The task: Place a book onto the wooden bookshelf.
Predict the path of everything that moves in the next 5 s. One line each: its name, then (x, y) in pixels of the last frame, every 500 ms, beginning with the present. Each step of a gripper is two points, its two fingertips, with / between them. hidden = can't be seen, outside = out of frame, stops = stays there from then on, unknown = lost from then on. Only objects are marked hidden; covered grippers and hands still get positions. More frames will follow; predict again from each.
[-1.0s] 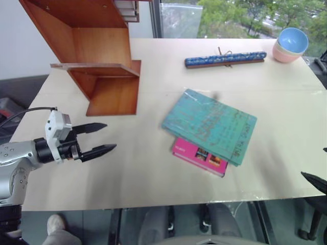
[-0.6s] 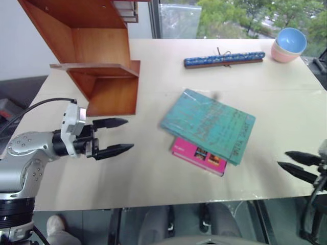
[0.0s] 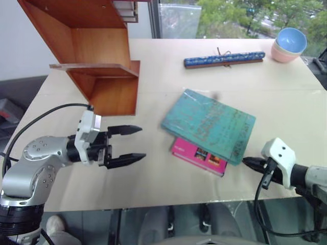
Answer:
teal book: (210, 125) (197, 120) (197, 120) (194, 120) (191, 118) (199, 83) (196, 28) (125, 27) (102, 43) (84, 60) (83, 60)
left gripper: (143, 129)/(147, 155) (143, 130)/(149, 152) (149, 139)/(159, 144) (167, 131)/(169, 133) (176, 122)/(175, 125) (184, 90)/(181, 95) (171, 41)/(168, 47) (119, 29)/(120, 34) (111, 45)/(111, 50) (102, 59)/(101, 66) (102, 60)/(106, 84)
right gripper: (244, 158)/(242, 161) (208, 158)/(206, 160) (255, 146)/(242, 169) (250, 133)/(235, 159) (241, 125)/(226, 154) (246, 118)/(229, 145) (249, 108)/(232, 133) (240, 96)/(224, 121) (237, 80)/(219, 107) (235, 66)/(215, 96) (229, 54)/(211, 88)

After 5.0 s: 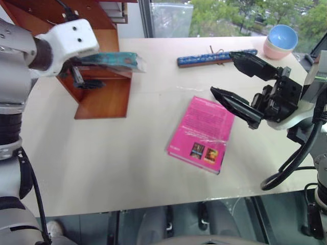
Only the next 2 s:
teal book: (83, 60) (84, 60) (95, 58) (90, 57) (88, 58)
left gripper: (102, 60)/(106, 84) (128, 72)/(139, 105) (176, 85)/(190, 98) (174, 57)/(182, 59) (171, 65)/(178, 66)
right gripper: (229, 54)/(211, 88) (234, 73)/(221, 102) (240, 108)/(226, 133) (253, 93)/(233, 120) (258, 68)/(235, 100)

